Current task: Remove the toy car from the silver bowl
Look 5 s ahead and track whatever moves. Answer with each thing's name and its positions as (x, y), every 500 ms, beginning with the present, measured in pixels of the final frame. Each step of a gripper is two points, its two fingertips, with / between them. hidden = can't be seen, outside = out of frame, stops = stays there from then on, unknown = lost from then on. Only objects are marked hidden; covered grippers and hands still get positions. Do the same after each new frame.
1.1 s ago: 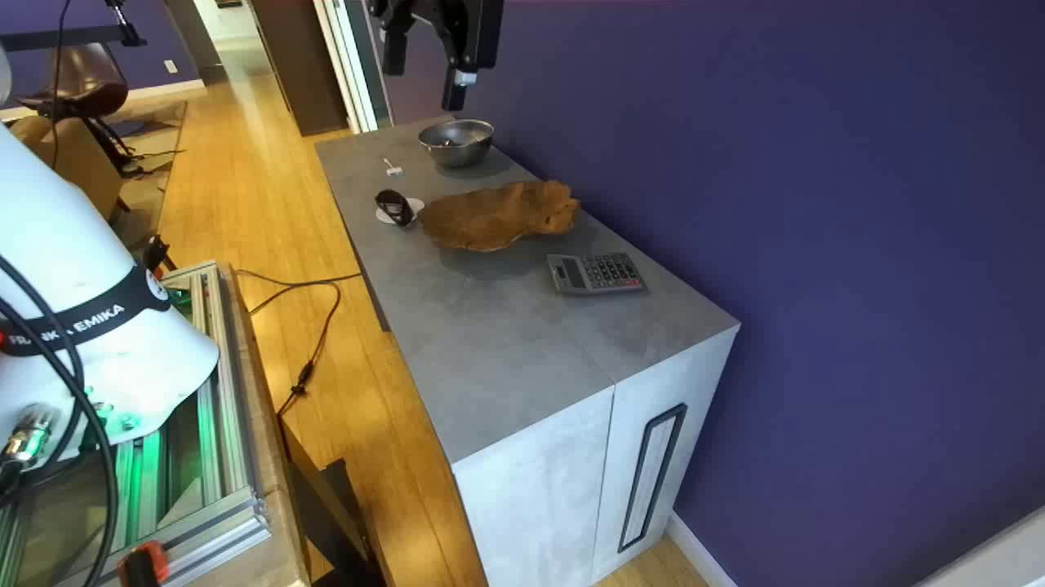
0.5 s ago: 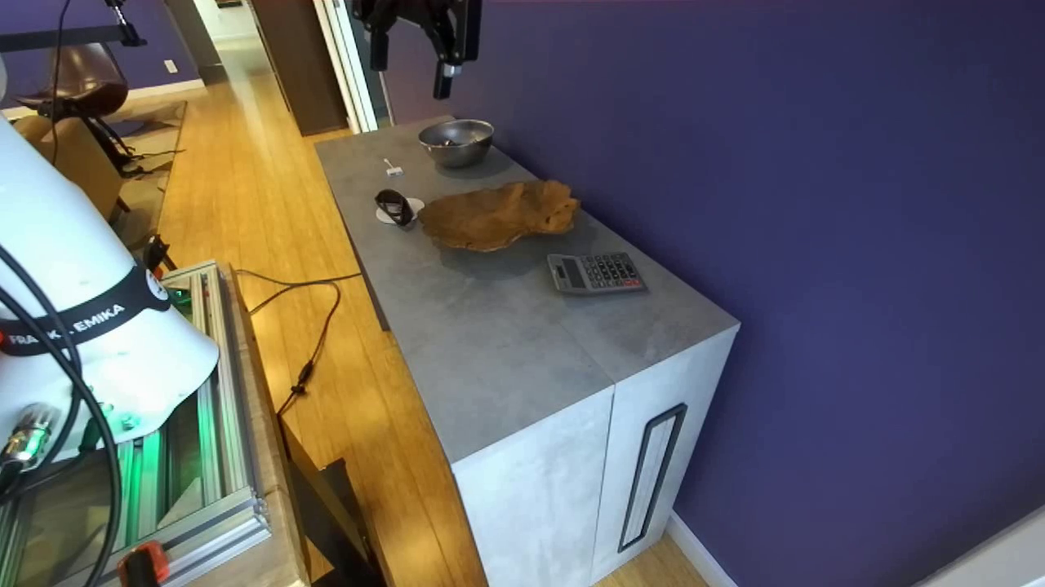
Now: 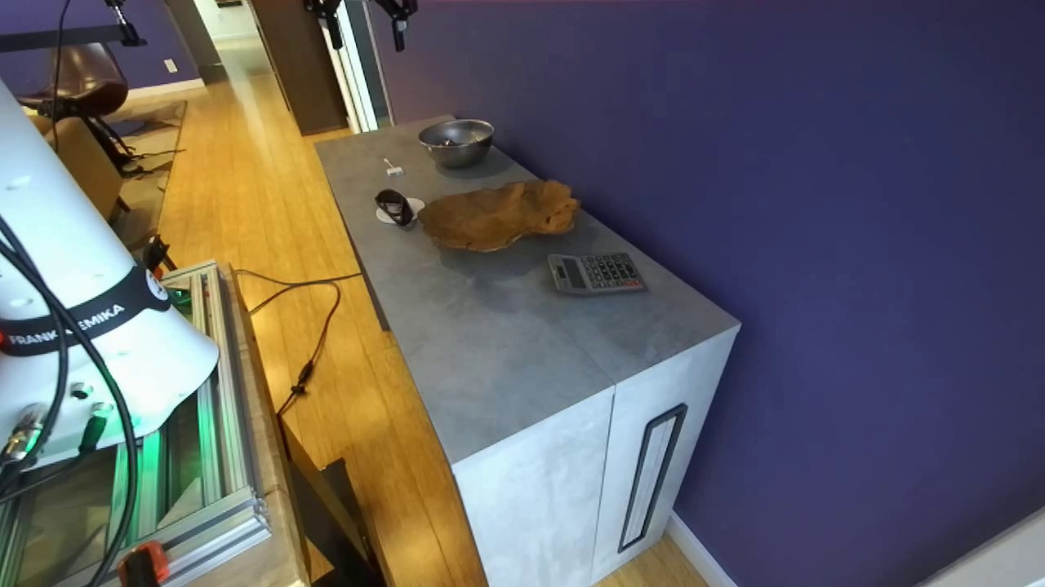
dark red toy car: (451, 147) (451, 147) (451, 147) (451, 147) (451, 147) (451, 147) (451, 147) (451, 147) (451, 147) (449, 143) (447, 121)
gripper: (401, 51)/(344, 49) (400, 46)/(345, 45) (397, 66)/(353, 71) (404, 78)/(361, 81) (426, 98)/(387, 102) (443, 113)/(407, 116) (451, 119)/(415, 121) (464, 130)/(434, 131) (461, 147)/(440, 146) (451, 144)/(447, 144) (446, 117)/(442, 117)

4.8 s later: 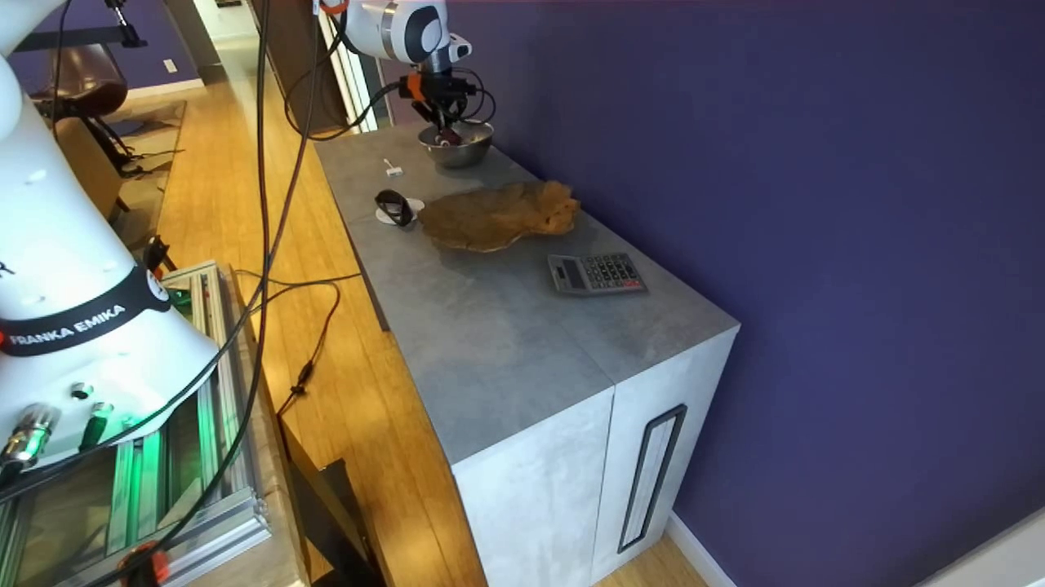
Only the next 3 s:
dark red toy car: (447, 139) (449, 102) (454, 105) (459, 124) (478, 155) (497, 187) (508, 205)
gripper: (448, 134)/(443, 134) (445, 93)/(440, 94) (456, 98)/(451, 98) (448, 113)/(443, 113) (491, 152)/(487, 152) (502, 187)/(498, 187) (507, 194)/(497, 195)

